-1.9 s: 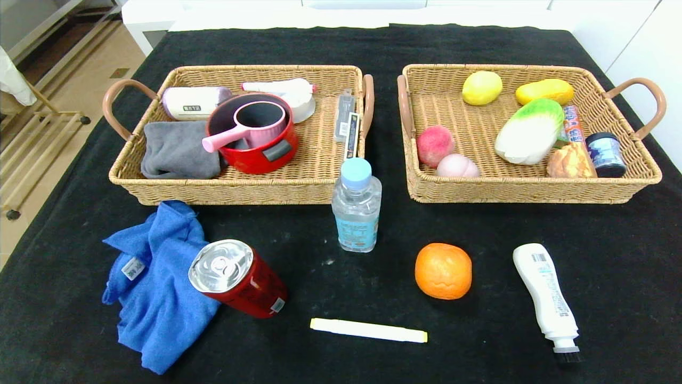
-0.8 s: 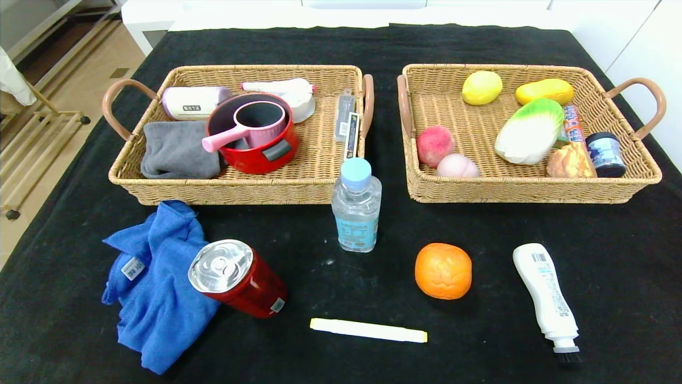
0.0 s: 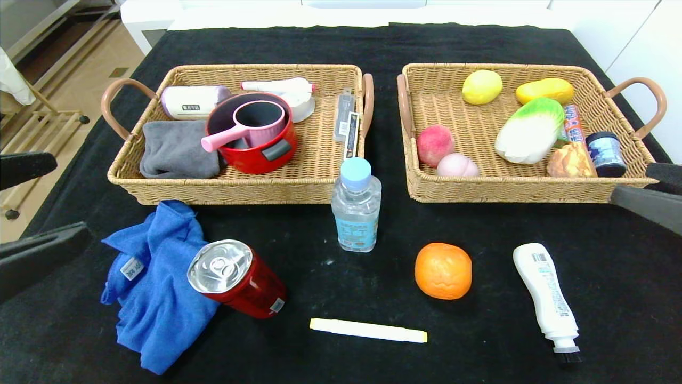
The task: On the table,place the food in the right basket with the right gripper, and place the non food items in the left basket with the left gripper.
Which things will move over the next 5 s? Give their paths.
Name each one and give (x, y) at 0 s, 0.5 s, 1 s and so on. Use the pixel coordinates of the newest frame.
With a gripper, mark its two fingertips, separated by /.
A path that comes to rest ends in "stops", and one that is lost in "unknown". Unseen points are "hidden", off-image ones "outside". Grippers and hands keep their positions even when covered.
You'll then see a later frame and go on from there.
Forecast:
left gripper: (56, 161)/(90, 230) (93, 155)/(131, 221) (118, 155)/(160, 220) (138, 158)/(183, 224) (157, 160)/(206, 225) (173, 154)/(230, 210) (182, 150)/(241, 203) stops
right gripper: (646, 170)/(612, 193) (606, 181)/(570, 212) (579, 187)/(543, 222) (559, 190)/(523, 227) (539, 194)/(503, 233) (524, 201)/(481, 241) (503, 213)/(453, 252) (482, 225)/(428, 265) (467, 237)/(414, 276) (456, 248)/(406, 285) (450, 254)/(404, 288)

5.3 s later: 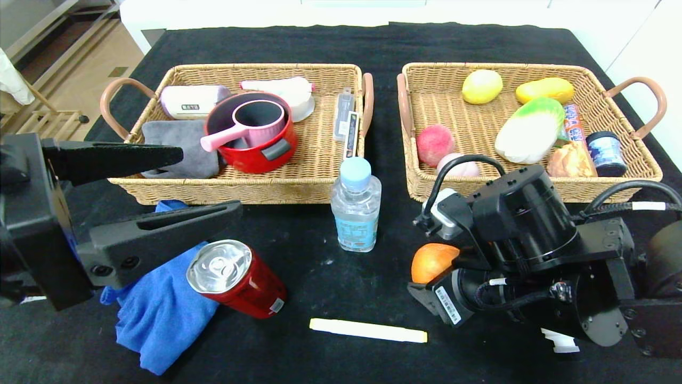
orange: (439, 270) (438, 271) (443, 259) (468, 207) (514, 139) (523, 104) (515, 89) (505, 89) (493, 102) (486, 111) (489, 113)
right gripper: (448, 257)/(407, 286) (448, 257)/(406, 285) (451, 248)/(409, 275) (465, 199)/(429, 222) (499, 133)/(474, 150) (507, 96)/(485, 111) (500, 80)/(481, 94) (494, 76)/(476, 91) (491, 80)/(472, 95) stops

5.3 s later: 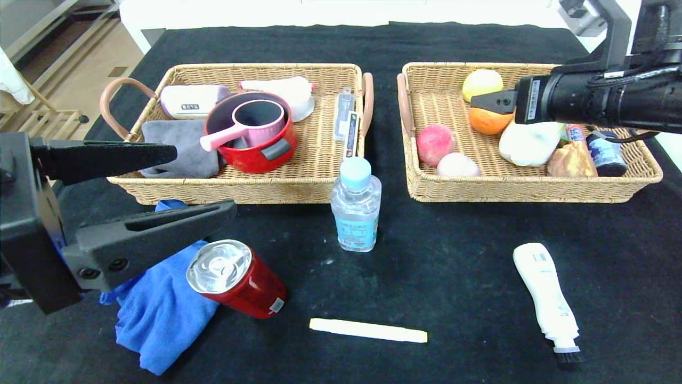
right gripper: (493, 77)/(470, 100) (498, 97)/(461, 115) (468, 131)/(436, 169) (433, 159)/(406, 213) (400, 171)/(372, 227) (378, 174)/(350, 230) (365, 171)/(336, 225) (355, 171)/(322, 223) (352, 174)/(317, 221) (345, 185)/(318, 214) (345, 185)/(318, 214)

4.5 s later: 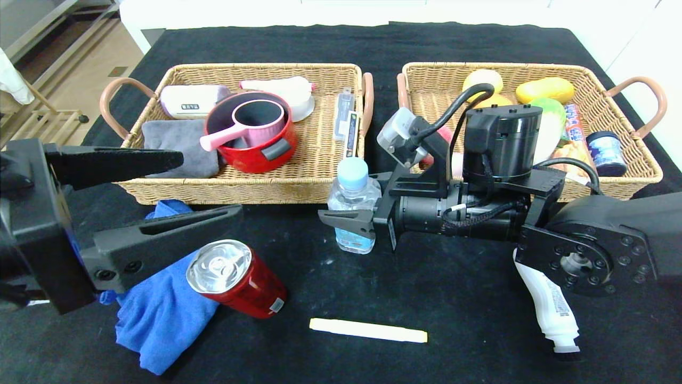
water bottle with blue cap: (354, 208) (354, 208) (355, 209) (388, 152) (427, 92) (452, 54) (453, 55) (455, 65) (454, 79) (451, 91) (451, 92)
right gripper: (345, 185)/(318, 214) (345, 185)/(318, 214) (345, 185)/(318, 214) (377, 126)/(350, 150) (416, 60)/(391, 77) (444, 18)/(423, 31) (446, 22)/(426, 35) (447, 33)/(427, 47) (449, 39)/(427, 57) (453, 35)/(423, 59) (458, 31)/(427, 56)

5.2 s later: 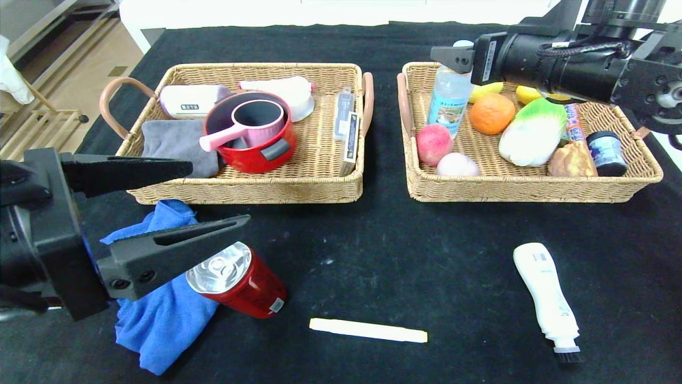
white tube with brush tip: (547, 298) (547, 298) (547, 298) (547, 298) (547, 298) (547, 298) (547, 298) (547, 298) (547, 297) (545, 294) (526, 279)
right gripper: (460, 30)/(430, 53) (493, 45)/(463, 69) (541, 96)/(513, 126) (581, 162)/(548, 194) (595, 219)/(551, 247) (579, 251)/(531, 278) (563, 264)/(511, 289) (555, 271)/(507, 291) (549, 276)/(517, 288) (546, 275)/(517, 286) (531, 263)/(504, 274)

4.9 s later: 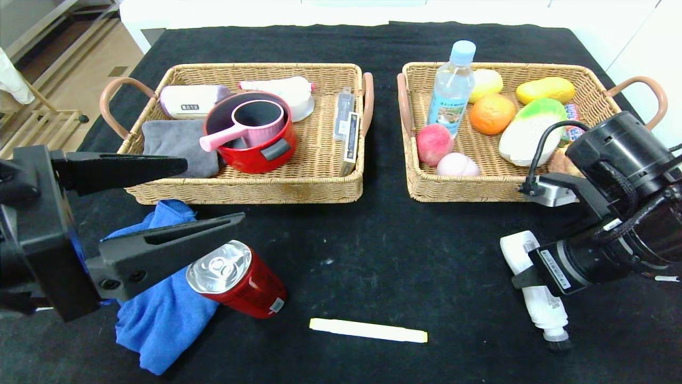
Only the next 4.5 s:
white tube with brush tip: (536, 287) (500, 256) (495, 243) (500, 228) (496, 197) (466, 135) (429, 85) (387, 69) (351, 87) (340, 98)
right gripper: (539, 270)/(511, 281) (509, 246)/(483, 256) (506, 236)/(481, 247) (509, 223)/(485, 235) (503, 195)/(478, 206) (470, 133)/(447, 143) (433, 103)/(409, 94) (392, 81)/(371, 77) (354, 82)/(334, 93) (343, 96)/(324, 107)

